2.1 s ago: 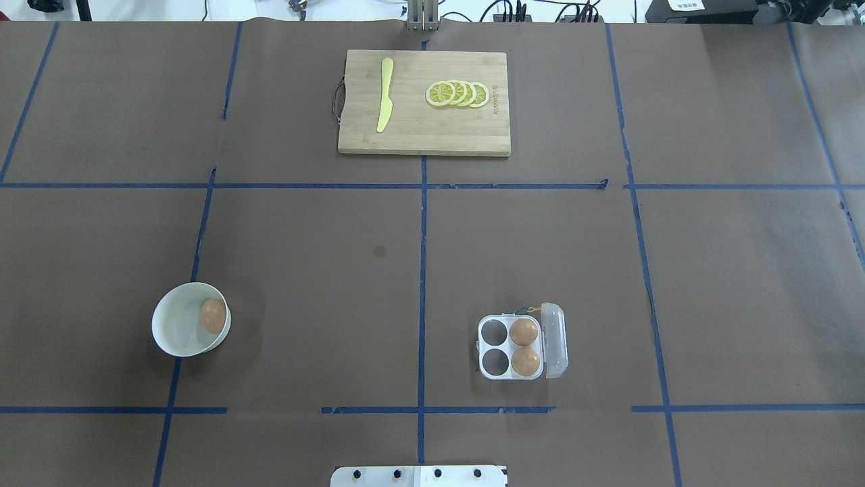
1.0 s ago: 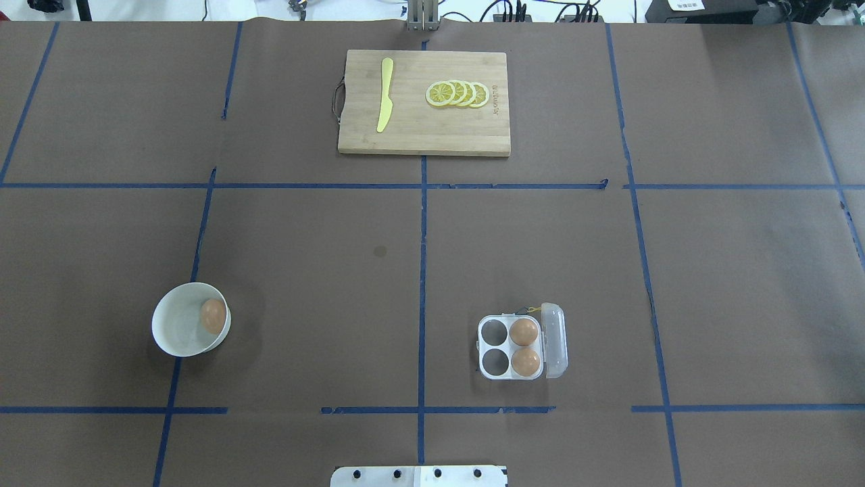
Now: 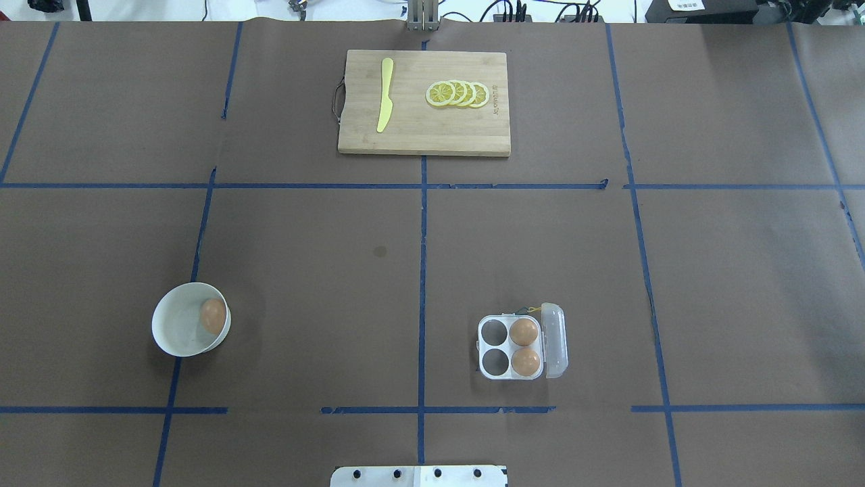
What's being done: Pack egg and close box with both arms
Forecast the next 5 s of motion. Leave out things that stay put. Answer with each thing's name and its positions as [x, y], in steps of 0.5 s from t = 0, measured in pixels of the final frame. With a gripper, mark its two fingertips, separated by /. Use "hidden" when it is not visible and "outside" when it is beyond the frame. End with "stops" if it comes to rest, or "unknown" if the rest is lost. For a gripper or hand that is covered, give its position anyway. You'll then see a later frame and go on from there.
brown egg: [212, 315] [212, 315] [212, 315] [212, 315] [212, 315] [212, 315] [211, 318] [209, 318] [205, 305] [207, 283] [259, 252]
robot's left gripper: outside [0, 161]/[49, 172] [121, 259]/[158, 252] [168, 310]/[203, 298] [190, 309]/[223, 298] [194, 315]/[227, 305] [197, 323]/[228, 314] [197, 324]/[226, 315] [199, 315]/[223, 310] [196, 289]/[222, 288] [252, 249]/[276, 256]

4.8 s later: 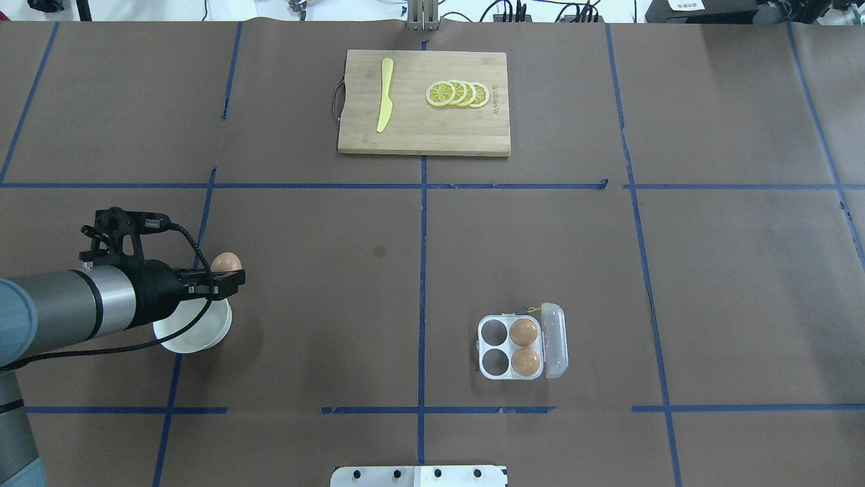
brown egg: [227, 266] [319, 225] [422, 251] [486, 281] [501, 300] [497, 319] [495, 331] stops
robot's left gripper: [222, 270]/[246, 273] [340, 216]/[363, 231] [431, 236]/[448, 260] [493, 274]/[510, 297] [498, 295]/[515, 318] [495, 303]/[515, 330] [486, 292]/[519, 339] [446, 238]/[477, 285] [294, 134]/[335, 172] [90, 88]/[145, 111] outside

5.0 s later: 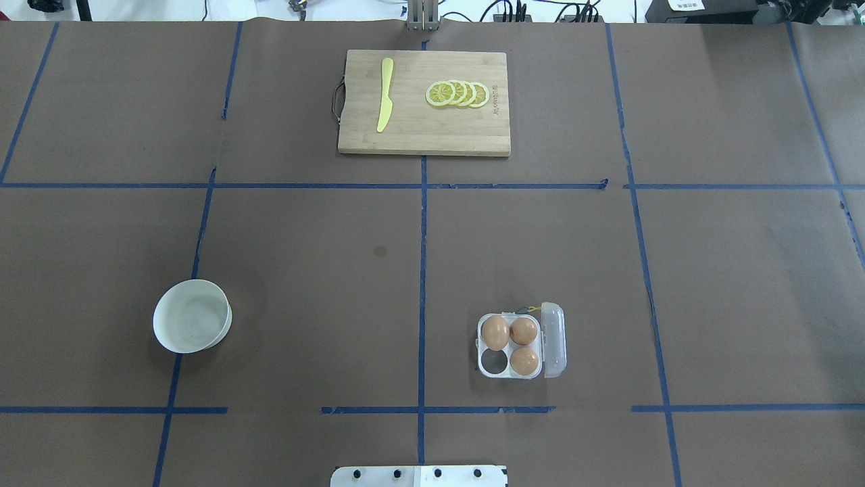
robot's right gripper: outside outside outside [795, 225]/[807, 225] [674, 275]/[675, 275] [560, 314]/[560, 314] [496, 322]/[498, 322] [520, 284]/[547, 289] [636, 248]/[689, 245] [817, 221]/outside outside

